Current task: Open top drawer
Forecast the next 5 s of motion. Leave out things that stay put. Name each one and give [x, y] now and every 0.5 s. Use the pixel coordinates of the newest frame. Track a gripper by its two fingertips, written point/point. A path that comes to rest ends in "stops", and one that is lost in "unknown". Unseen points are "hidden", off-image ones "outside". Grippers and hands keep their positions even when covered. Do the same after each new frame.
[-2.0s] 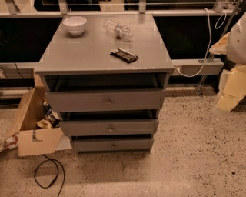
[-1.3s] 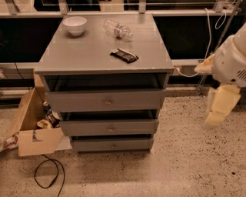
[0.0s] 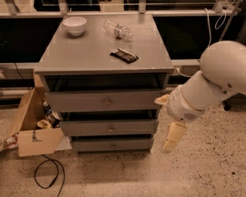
robot gripper: [155, 102]/[165, 151] [143, 92]/[151, 138] [137, 89]/[146, 133] [137, 88]/[147, 130] [137, 85]/[147, 123] [137, 83]/[145, 118] [138, 85]/[144, 118] [141, 95]/[143, 112] [143, 100]/[144, 108] [144, 100]/[145, 108] [142, 95]/[145, 116]

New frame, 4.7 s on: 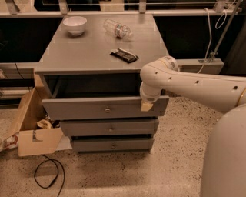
grey top drawer: [106, 98] [106, 98] [106, 98] [106, 99] [106, 102] [106, 103] [105, 104] [105, 105] [105, 106] [105, 106] [105, 108]
robot gripper: [143, 100]/[145, 110] [141, 92]/[145, 118] [140, 88]/[146, 123] [140, 92]/[145, 122] [142, 105]/[145, 117] [142, 105]/[145, 117] [143, 106]/[145, 118] [143, 107]/[145, 118] [144, 101]/[149, 130] [143, 98]/[152, 139] [143, 103]/[151, 141]

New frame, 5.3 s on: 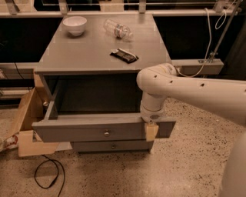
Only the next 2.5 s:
grey top drawer: [105, 110] [105, 114] stops
robot gripper: [144, 108]/[150, 140] [146, 117]/[150, 139] [146, 120]/[150, 139] [148, 120]/[151, 138] [152, 113]/[159, 142] [156, 107]/[166, 146]

